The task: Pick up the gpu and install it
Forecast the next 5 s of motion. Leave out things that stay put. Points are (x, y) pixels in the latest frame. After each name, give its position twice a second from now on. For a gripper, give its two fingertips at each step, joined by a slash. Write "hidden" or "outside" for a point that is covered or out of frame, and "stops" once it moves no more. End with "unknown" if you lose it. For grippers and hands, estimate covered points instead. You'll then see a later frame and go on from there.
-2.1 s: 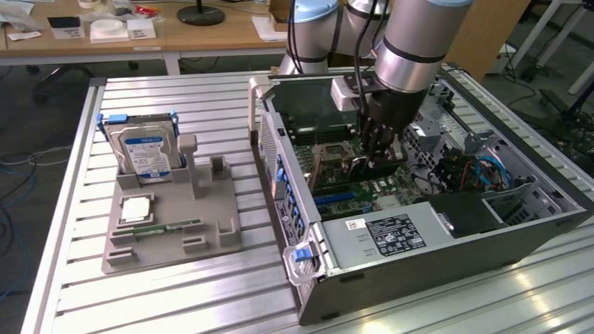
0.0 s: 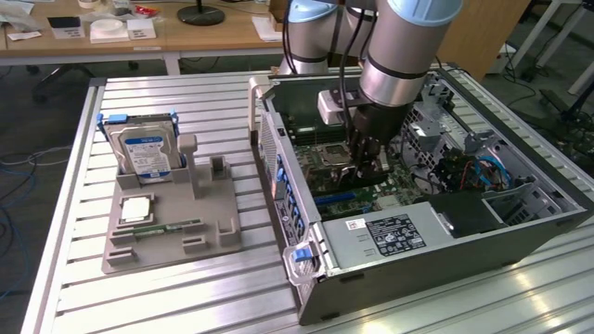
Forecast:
gripper: (307, 172)/(311, 180) (305, 174)/(309, 182) (302, 176)/(306, 184) (302, 177)/(305, 184) (300, 177)/(304, 185) (299, 179)/(303, 186) (299, 179)/(303, 187) stops

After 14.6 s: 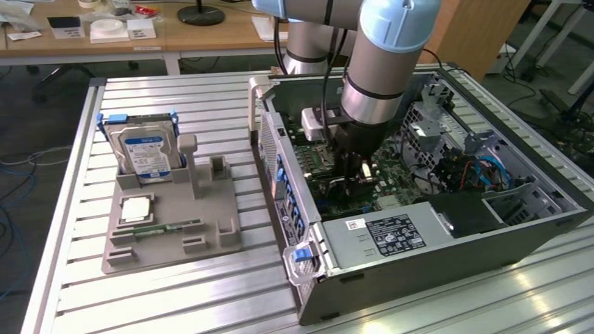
gripper: (292, 177)/(300, 197) (292, 176)/(301, 198) (292, 173)/(302, 195) (294, 168)/(304, 190) (296, 160)/(306, 183) (297, 154)/(308, 177) (297, 153)/(308, 176) (297, 153)/(308, 176) (297, 153)/(308, 176) (298, 154)/(308, 175) (300, 160)/(305, 170)

